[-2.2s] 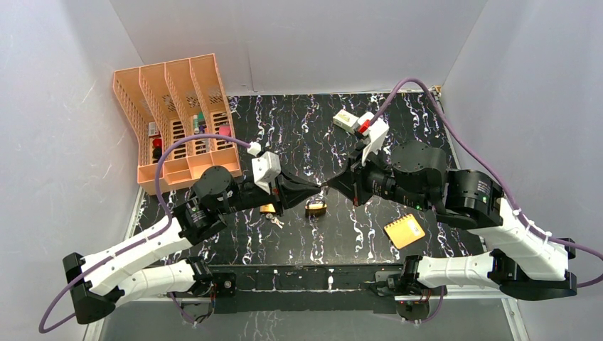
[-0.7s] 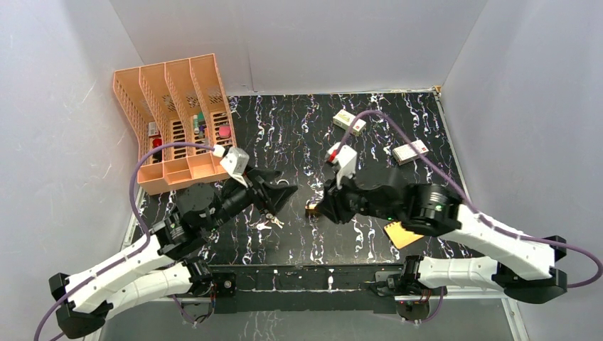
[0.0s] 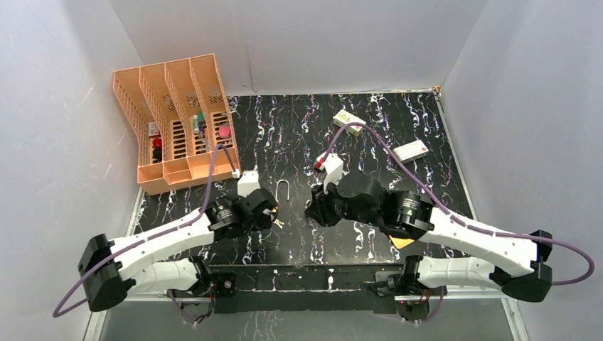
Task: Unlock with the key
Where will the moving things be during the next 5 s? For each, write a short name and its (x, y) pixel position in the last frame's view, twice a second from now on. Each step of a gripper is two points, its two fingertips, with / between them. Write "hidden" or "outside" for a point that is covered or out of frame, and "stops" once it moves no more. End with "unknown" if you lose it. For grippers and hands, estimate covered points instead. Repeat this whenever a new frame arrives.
small silver key: hidden (318, 196) (318, 194) (311, 190) (287, 178) (270, 169) (275, 167) (267, 190) (275, 199) stops
robot's left gripper: (251, 218)/(265, 217) (258, 220)/(265, 220) (256, 224)/(262, 224) (259, 224)/(260, 224) (256, 186)/(257, 186) (263, 170)/(263, 170) (277, 170)/(277, 170) (275, 169)/(275, 170) (273, 196)/(273, 198) stops
robot's right gripper: (304, 212)/(309, 208) (313, 206)/(318, 202) (314, 205)/(319, 201) (314, 204)/(319, 200) (311, 199)/(316, 194) (298, 195)/(304, 185) (284, 193)/(289, 178) (275, 191)/(280, 175) (296, 204)/(296, 177) (283, 216)/(280, 197) (277, 209)/(276, 205)

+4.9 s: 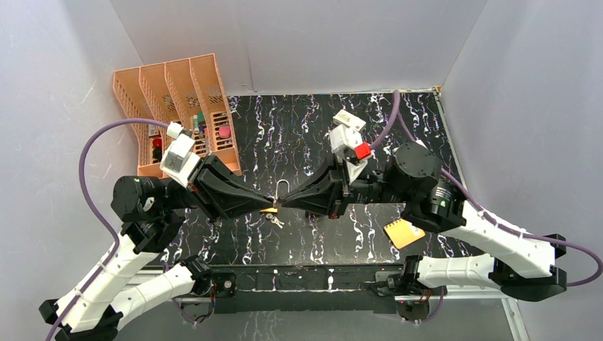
small silver key: (277, 201) (278, 197) (274, 193) (272, 190) (274, 170) (274, 154) (271, 146) (273, 143) stops
robot's left gripper: (275, 199)/(274, 201) (274, 199)/(274, 200) (273, 190)/(273, 192) (272, 186)/(272, 187) (276, 169)/(276, 170) (273, 149)/(274, 150) (270, 141)/(271, 141) (274, 140)/(275, 140) (273, 140)/(274, 140) stops
robot's right gripper: (281, 200)/(281, 200) (290, 194)/(290, 194) (292, 201)/(292, 193) (282, 204)/(283, 183) (274, 196)/(276, 174) (270, 192)/(273, 174) (284, 158)/(295, 146) (272, 157)/(283, 147) (271, 152)/(282, 142) (268, 149)/(272, 145) (272, 146)/(272, 146)

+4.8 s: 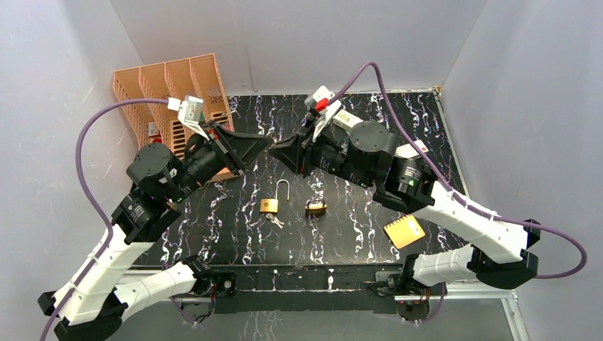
small silver key: (273, 141) (275, 143) (289, 141) (292, 150) (291, 153) (290, 152) (288, 153) (285, 159) (281, 166) stops
robot's left gripper: (272, 137)/(273, 138) (270, 136)/(271, 137) (257, 144)/(270, 154) (285, 161)/(288, 180) (293, 161)/(294, 169) (295, 166)/(295, 167) (295, 164)/(295, 167) (289, 164)/(289, 165) (286, 167)/(286, 168) (285, 175)/(286, 176) (286, 176)/(286, 178)
robot's right gripper: (268, 149)/(271, 145) (272, 147)/(272, 147) (288, 146)/(288, 146) (290, 156)/(290, 156) (286, 158)/(286, 158) (286, 156)/(286, 156) (284, 156)/(284, 156) (280, 163)/(287, 154) (283, 161)/(292, 147) (270, 159)/(279, 148) (276, 165)/(276, 165)

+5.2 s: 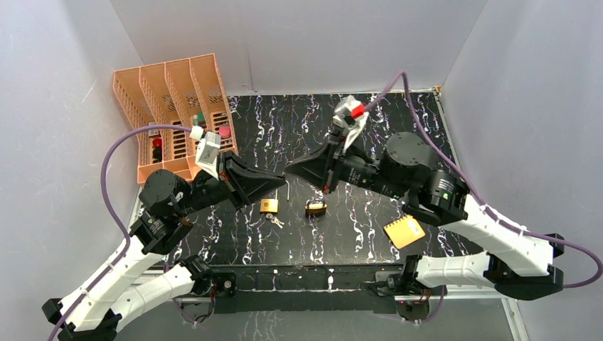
small silver key: (285, 170) (296, 149) (288, 153) (287, 154) (286, 158) (284, 163) (283, 167) (285, 172) (287, 172) (290, 171) (295, 166)
robot's left gripper: (285, 177)/(285, 179) (281, 164)/(283, 179) (289, 150)/(293, 168) (293, 157)/(294, 161) (288, 157)/(289, 159) (281, 160)/(282, 161) (285, 171)/(285, 173) (283, 175)/(284, 176) (285, 173)/(286, 175) (285, 171)/(286, 172) (281, 164)/(283, 175)
robot's right gripper: (286, 164)/(286, 164) (301, 144)/(301, 144) (291, 149)/(291, 149) (291, 149)/(291, 149) (287, 159)/(294, 149) (299, 159)/(307, 146) (274, 165)/(283, 149) (287, 172)/(291, 164) (288, 172)/(290, 170) (292, 171)/(293, 170) (306, 161)/(306, 160)

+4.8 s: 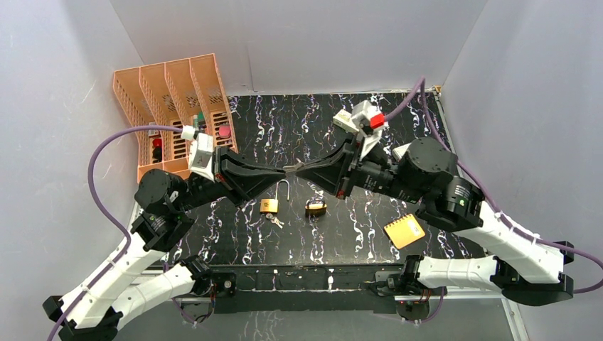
small silver key: (292, 169) (301, 160) (300, 158) (299, 158) (299, 158) (284, 202) (268, 248) hidden hidden hidden hidden
robot's left gripper: (285, 170)/(285, 172) (280, 159)/(283, 173) (299, 152)/(300, 165) (297, 155)/(295, 169) (297, 161)/(296, 168) (295, 162)/(295, 163) (282, 157)/(283, 159) (276, 160)/(279, 167) (217, 191)/(236, 184) (206, 203)/(228, 192) (189, 207)/(210, 193)
robot's right gripper: (296, 169)/(297, 168) (305, 161)/(305, 160) (302, 161)/(302, 160) (301, 161)/(302, 160) (301, 161)/(301, 160) (301, 162)/(301, 161) (304, 170)/(308, 159) (297, 179)/(304, 170) (284, 246)/(290, 240) (256, 285)/(264, 274) (253, 274)/(264, 262)

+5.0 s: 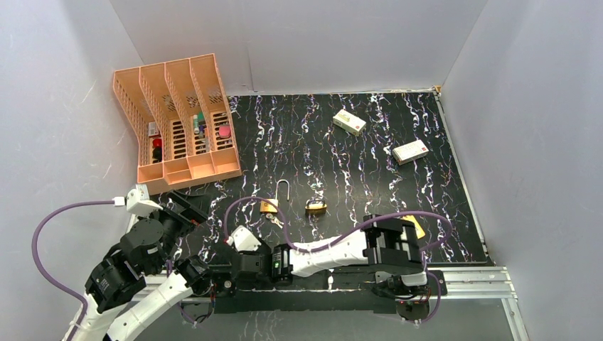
robot's left gripper: (188, 207)/(209, 193) (188, 207)/(209, 193) (188, 207)/(209, 193) (188, 207)/(209, 193) (188, 207)/(210, 193) (221, 188)/(243, 186) (293, 184)/(300, 206) (307, 199)/(305, 214) (310, 204)/(309, 208) (310, 208)/(309, 209) (305, 199)/(305, 200)
robot's right gripper: (255, 271)/(266, 260) (256, 262)/(265, 253) (259, 262)/(266, 256) (263, 263)/(268, 258) (266, 259)/(266, 259) (301, 214)/(301, 214) (308, 207)/(308, 207) (311, 203)/(311, 203) (308, 200)/(308, 200) (308, 197)/(308, 197) (304, 199)/(310, 193)

